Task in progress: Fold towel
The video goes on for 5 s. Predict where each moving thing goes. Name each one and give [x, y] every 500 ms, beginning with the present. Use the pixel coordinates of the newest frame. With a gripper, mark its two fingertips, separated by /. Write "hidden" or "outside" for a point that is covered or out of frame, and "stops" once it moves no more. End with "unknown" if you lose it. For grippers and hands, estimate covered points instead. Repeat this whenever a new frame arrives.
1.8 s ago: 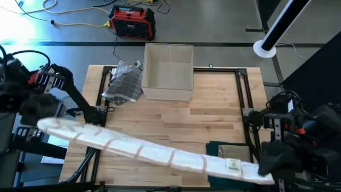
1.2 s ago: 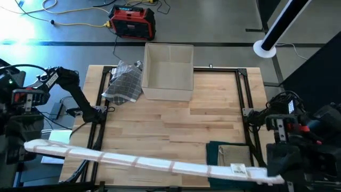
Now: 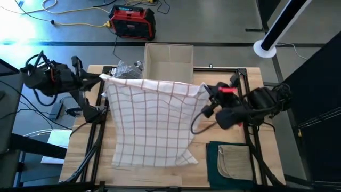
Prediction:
white checked towel: [153, 120] [152, 116] [136, 124] [145, 127] [155, 130] [160, 131] [159, 131] [159, 137] [160, 143] [160, 147] [160, 151]
left gripper: [101, 78]/[101, 76] [98, 84]/[98, 81] [47, 95]/[48, 92] [68, 93]/[69, 90] [88, 90]/[89, 88] [102, 89]/[102, 87] [106, 90]/[106, 87] [111, 106]/[111, 103] [114, 134]/[115, 132] [113, 148]/[114, 146] [111, 157]/[112, 154]
right gripper: [205, 87]/[206, 85] [194, 89]/[196, 86] [215, 139]/[215, 135] [214, 120]/[215, 117] [213, 101]/[214, 99] [210, 90]/[211, 88] [202, 92]/[203, 90] [195, 105]/[195, 102] [191, 132]/[191, 130] [192, 152]/[192, 149] [193, 163]/[193, 161]

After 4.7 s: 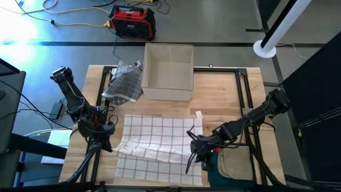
white checked towel: [160, 149] [160, 152] [163, 154] [163, 154] [163, 154] [162, 152] [162, 147] [162, 143] stops
left gripper: [112, 151]/[113, 149] [110, 160]/[111, 158] [110, 163]/[114, 157] [110, 163]/[116, 154] [120, 152]/[125, 143] [130, 143]/[132, 137] [134, 135]/[136, 130] [136, 125]/[137, 122] [137, 116]/[137, 112] [137, 110]/[136, 103] [142, 108]/[140, 101]
right gripper: [193, 158]/[193, 155] [194, 167]/[194, 164] [196, 171]/[195, 166] [198, 170]/[195, 162] [194, 153]/[192, 146] [193, 139]/[191, 134] [194, 132]/[193, 128] [196, 126]/[195, 124] [198, 121]/[197, 117] [202, 119]/[201, 112] [200, 117]/[200, 111]

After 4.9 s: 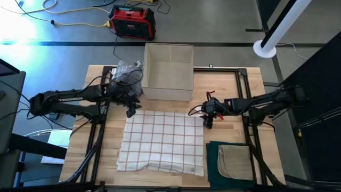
white checked towel: [162, 142] [162, 142] [162, 142] [167, 139] [170, 139] [170, 138] [168, 128] [167, 127] [167, 131] [166, 135] [166, 136]
left gripper: [141, 107]/[140, 101] [145, 110]/[143, 103] [142, 109]/[141, 105] [140, 109]/[140, 107] [144, 107]/[145, 105] [144, 107]/[145, 105] [143, 102]/[145, 100] [133, 109]/[134, 107] [130, 120]/[131, 118] [127, 129]/[129, 127] [123, 139]/[125, 137]
right gripper: [200, 117]/[200, 110] [199, 118]/[199, 111] [197, 121]/[198, 115] [203, 120]/[203, 118] [206, 122]/[206, 120] [206, 121]/[206, 119] [206, 112]/[206, 110] [206, 121]/[206, 119] [204, 132]/[204, 130] [204, 139]/[204, 136] [205, 146]/[205, 143]

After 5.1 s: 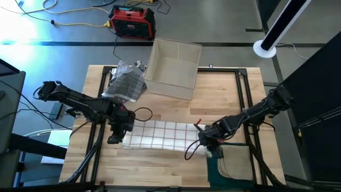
white checked towel: [166, 137] [166, 137] [168, 131] [170, 126] [170, 126] [170, 126] [176, 124] [172, 125] [167, 125] [162, 126] [162, 126]
left gripper: [123, 141]/[125, 139] [132, 137]/[135, 132] [133, 131]/[136, 126] [135, 124]/[137, 120] [133, 127]/[136, 122] [131, 133]/[133, 127] [134, 133]/[136, 127] [137, 132]/[140, 125] [141, 130]/[143, 123] [144, 128]/[146, 122] [145, 126]/[147, 120]
right gripper: [206, 147]/[205, 145] [201, 136]/[200, 130] [201, 123]/[200, 118] [201, 110]/[200, 106] [202, 111]/[200, 106] [202, 115]/[200, 110] [206, 111]/[204, 108] [187, 114]/[186, 111] [168, 117]/[167, 114] [150, 119]/[149, 117] [160, 120]/[159, 115]

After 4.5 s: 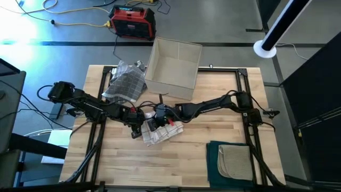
white checked towel: [162, 126] [162, 126] [162, 126] [162, 125] [165, 125] [164, 125] [164, 125] [164, 125] [173, 139] stops
left gripper: [144, 128]/[146, 122] [145, 126]/[147, 120] [146, 124]/[149, 118] [146, 118]/[149, 113] [156, 124]/[158, 121] [164, 145]/[165, 142] [156, 136]/[158, 133] [148, 127]/[151, 124] [140, 131]/[142, 127] [141, 127]/[144, 123] [142, 124]/[146, 121]
right gripper: [150, 119]/[149, 117] [160, 120]/[159, 115] [171, 120]/[169, 114] [178, 121]/[177, 114] [177, 126]/[177, 122] [175, 125]/[175, 123] [175, 127]/[174, 124] [175, 128]/[174, 125] [182, 136]/[181, 133] [188, 126]/[185, 121] [186, 128]/[182, 122]

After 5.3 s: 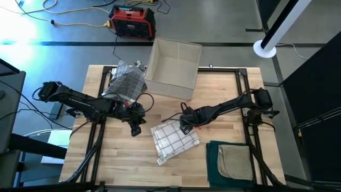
white checked towel: [174, 139] [173, 141] [194, 150] [216, 159] [223, 161] [227, 161] [231, 161] stops
left gripper: [143, 124]/[146, 121] [143, 125]/[146, 122] [143, 121]/[146, 118] [144, 117]/[147, 114] [145, 116]/[148, 113] [146, 116]/[149, 113] [147, 116]/[150, 114] [156, 111]/[159, 108] [146, 95]/[149, 90] [132, 78]/[138, 70] [128, 74]/[137, 64]
right gripper: [185, 129]/[181, 124] [182, 129]/[181, 126] [201, 139]/[200, 137] [220, 150]/[219, 147] [224, 152]/[223, 148] [224, 152]/[222, 147] [224, 152]/[221, 146] [207, 125]/[206, 120] [205, 105]/[206, 101] [206, 99]/[207, 96] [207, 95]/[208, 92]

